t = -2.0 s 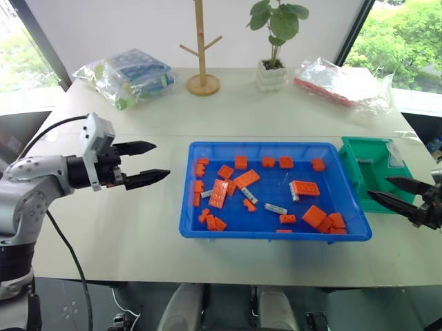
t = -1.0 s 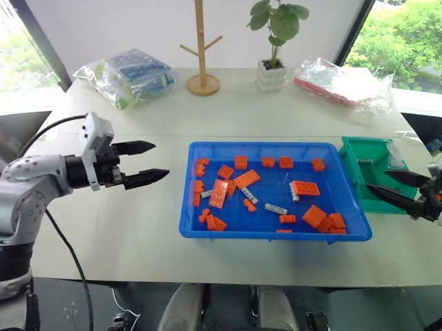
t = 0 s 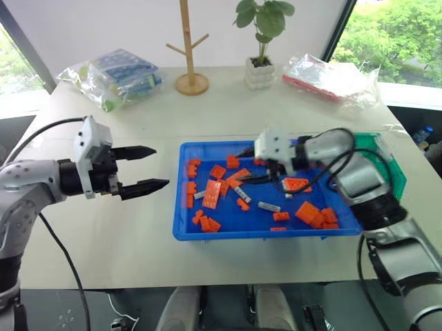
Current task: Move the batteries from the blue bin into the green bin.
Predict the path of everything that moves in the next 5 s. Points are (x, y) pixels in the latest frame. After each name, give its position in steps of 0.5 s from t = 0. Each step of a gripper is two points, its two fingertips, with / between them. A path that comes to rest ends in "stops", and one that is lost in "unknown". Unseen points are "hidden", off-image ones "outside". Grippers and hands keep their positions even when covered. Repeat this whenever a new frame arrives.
grey battery: (202, 194) (200, 193) (200, 193) (200, 193) (200, 193) (200, 193) (199, 193) (222, 180) (323, 128) (348, 162) (354, 170)
long orange brick: (211, 194) (208, 193) (215, 199) (227, 210) (232, 214) stops
small orange brick: (198, 217) (195, 215) (193, 216) stops
left gripper: (157, 152)/(170, 181) (159, 156)/(172, 185) (160, 153)/(173, 184) (160, 152)/(173, 183) (160, 152)/(173, 183) (161, 151)/(174, 182) (162, 150)/(175, 181) (165, 151)/(178, 182) (177, 156)/(188, 187) (180, 154)/(190, 185) (181, 156)/(191, 188)
right gripper: (235, 156)/(233, 180) (215, 163)/(212, 182) (210, 172)/(207, 185) (210, 180)/(207, 186) (207, 172)/(204, 182) (203, 170)/(201, 192) (198, 186)/(199, 205) (221, 176)/(219, 184) (324, 122)/(318, 128) (364, 135)/(349, 147) (305, 126)/(287, 141)

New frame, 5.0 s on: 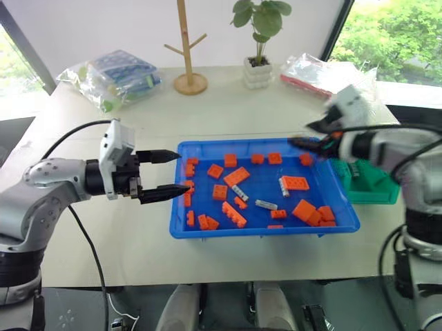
grey battery: (240, 193) (241, 193) (274, 176) (327, 147) (373, 134) hidden hidden hidden hidden hidden hidden
grey battery: (267, 205) (268, 205) (268, 205) (269, 205) (268, 206) (270, 206) (271, 206) (268, 196) (348, 152) (371, 177) (374, 187)
small orange brick: (240, 203) (241, 203) (245, 204) (249, 205) (251, 206) stops
small orange brick: (278, 214) (279, 214) (280, 215) (281, 215) (280, 215) (283, 216) (283, 216) (290, 213) stops
left gripper: (181, 156)/(191, 188) (180, 156)/(190, 187) (179, 154)/(190, 186) (179, 152)/(189, 183) (181, 150)/(191, 182) (183, 149)/(193, 181) (184, 150)/(194, 182) (183, 149)/(193, 180) (184, 147)/(194, 178) (187, 146)/(196, 178) (188, 147)/(198, 179)
right gripper: (305, 126)/(287, 141) (256, 169)/(242, 181) (276, 169)/(265, 178) (325, 144)/(317, 151) (359, 137)/(352, 144) (315, 146)/(303, 162) (281, 187)/(273, 207) (272, 192)/(267, 201) (350, 151)/(344, 156) (375, 134)/(356, 147) (318, 155)/(312, 183)

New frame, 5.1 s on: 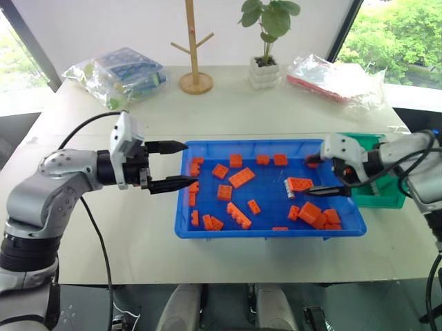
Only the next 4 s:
grey battery: hidden hidden hidden hidden (345, 159) (347, 160) hidden (353, 162) (354, 163)
grey battery: (374, 188) (374, 188) hidden hidden (366, 183) (368, 184) (369, 185) (372, 186) (374, 188)
grey battery: (289, 189) (289, 189) (278, 188) (266, 188) (253, 188) (266, 179) (313, 148) hidden hidden
long orange brick: (300, 185) (300, 185) (274, 159) (247, 164) (236, 174) (238, 174) (238, 174) (241, 175) (242, 175)
right gripper: (304, 161)/(302, 192) (297, 170)/(293, 193) (271, 153)/(267, 168) (255, 164)/(249, 179) (260, 181)/(249, 196) (265, 176)/(260, 183) (309, 148)/(309, 158) (361, 154)/(350, 166) (371, 165)/(353, 179)

